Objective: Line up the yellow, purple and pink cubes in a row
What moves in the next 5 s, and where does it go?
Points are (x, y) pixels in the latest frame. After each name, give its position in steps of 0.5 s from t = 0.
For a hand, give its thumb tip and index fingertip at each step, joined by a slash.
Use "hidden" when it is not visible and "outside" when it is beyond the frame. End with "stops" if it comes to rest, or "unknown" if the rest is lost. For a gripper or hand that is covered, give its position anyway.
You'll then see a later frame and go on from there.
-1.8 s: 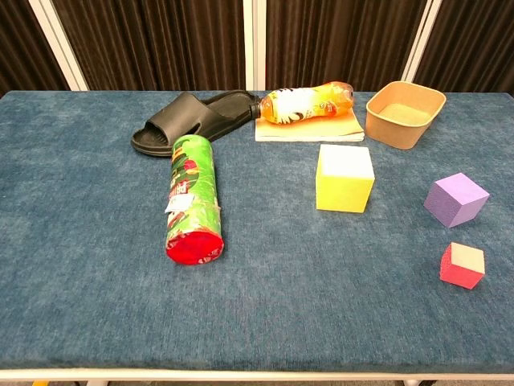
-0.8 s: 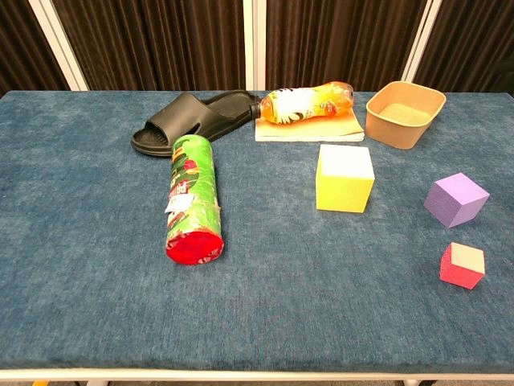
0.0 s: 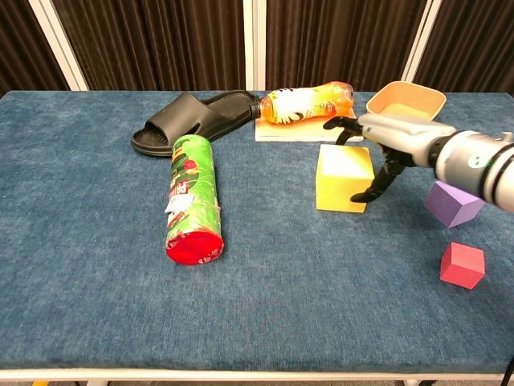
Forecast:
yellow cube: (345, 178) (308, 167) (280, 170) (271, 174) stops
purple cube: (456, 199) (456, 199) hidden (456, 199) (456, 199) (455, 198) (424, 177) (358, 168) (325, 168) (315, 174) (312, 176)
five-fingered robot hand: (352, 199)/(338, 145) (304, 184)/(286, 136) (275, 190)/(261, 134) (355, 183)/(334, 119) (454, 202)/(420, 140) (464, 217)/(432, 179) (426, 195)/(403, 157) (358, 184)/(343, 145) (324, 183)/(311, 146) (316, 191)/(309, 142) (351, 181)/(333, 124)

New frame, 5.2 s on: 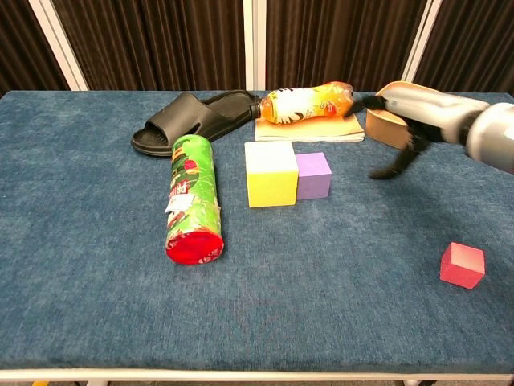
pink cube: (462, 265) (462, 265) (461, 265) (458, 265) (426, 192) (377, 161) (346, 169) (340, 174) (337, 177) (337, 177) (332, 178)
five-fingered robot hand: (370, 175)/(345, 116) (489, 257)/(434, 202) (497, 274)/(438, 230) (476, 275)/(442, 255) (439, 201)/(414, 179) (384, 169)/(369, 147) (348, 175)/(337, 155) (344, 182)/(330, 145) (366, 158)/(348, 98) (351, 170)/(334, 114) (346, 176)/(321, 121)

